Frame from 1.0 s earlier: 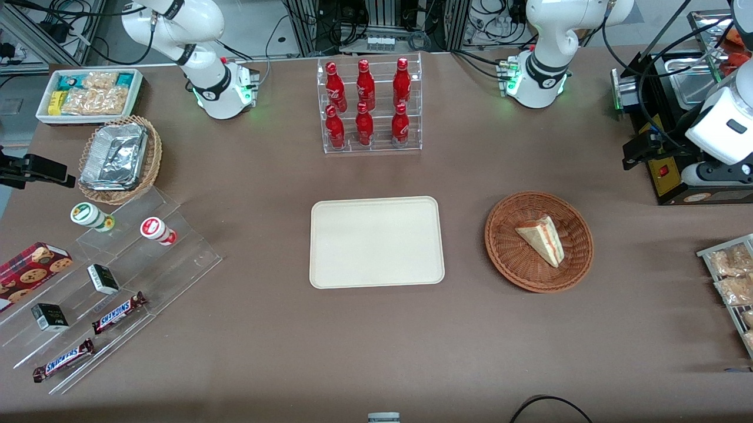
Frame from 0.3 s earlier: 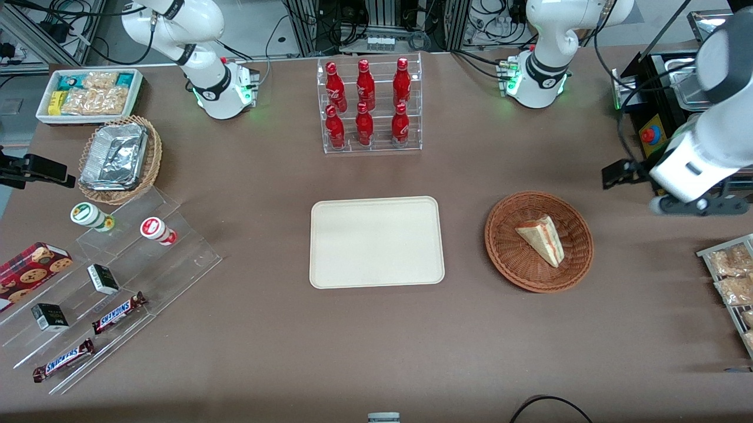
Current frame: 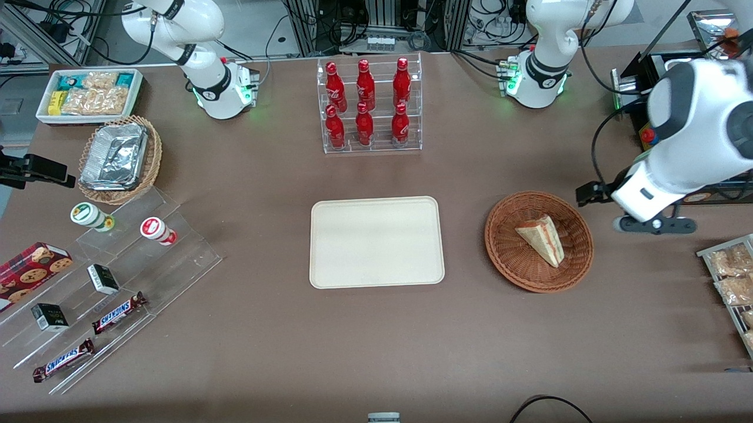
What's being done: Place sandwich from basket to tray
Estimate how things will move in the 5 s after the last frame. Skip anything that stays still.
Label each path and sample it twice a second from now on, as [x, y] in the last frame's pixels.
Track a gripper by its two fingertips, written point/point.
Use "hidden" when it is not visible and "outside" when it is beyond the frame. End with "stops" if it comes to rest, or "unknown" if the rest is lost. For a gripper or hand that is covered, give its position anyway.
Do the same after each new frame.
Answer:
triangular sandwich: [542, 240] [542, 240] [542, 240] [542, 240] [542, 240] [542, 240] [542, 240] [550, 244] [520, 249] [473, 252] [409, 251]
gripper: [582, 202]/[624, 203] [558, 216]/[593, 213] [546, 227]/[573, 211] [544, 234]/[559, 211] [530, 234]/[545, 211] [530, 236]/[546, 213] [532, 236]/[549, 215] [540, 235]/[548, 227] [526, 236]/[531, 232] [472, 238]/[477, 237] [407, 232]/[412, 231]

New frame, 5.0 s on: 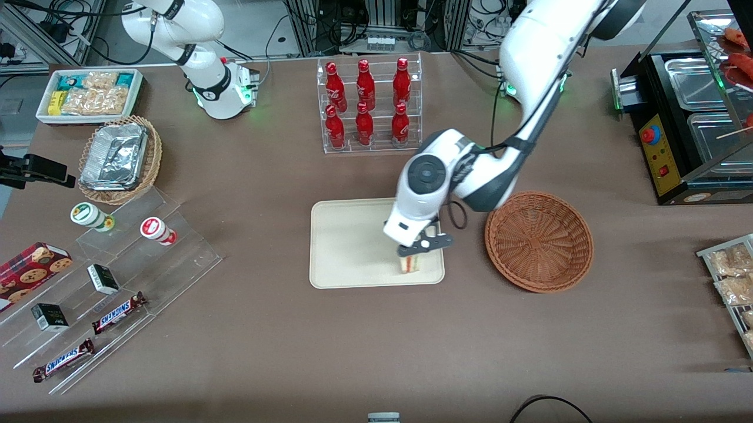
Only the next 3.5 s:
triangular sandwich: [408, 251] [397, 248] [387, 245] [380, 243] stops
gripper: [406, 232]/[412, 231] [378, 229]/[383, 227] [375, 227]/[380, 226] [368, 233]/[382, 228] [359, 235]/[390, 223] [391, 255]/[426, 242] [475, 261]/[516, 253] [556, 240]/[602, 240]

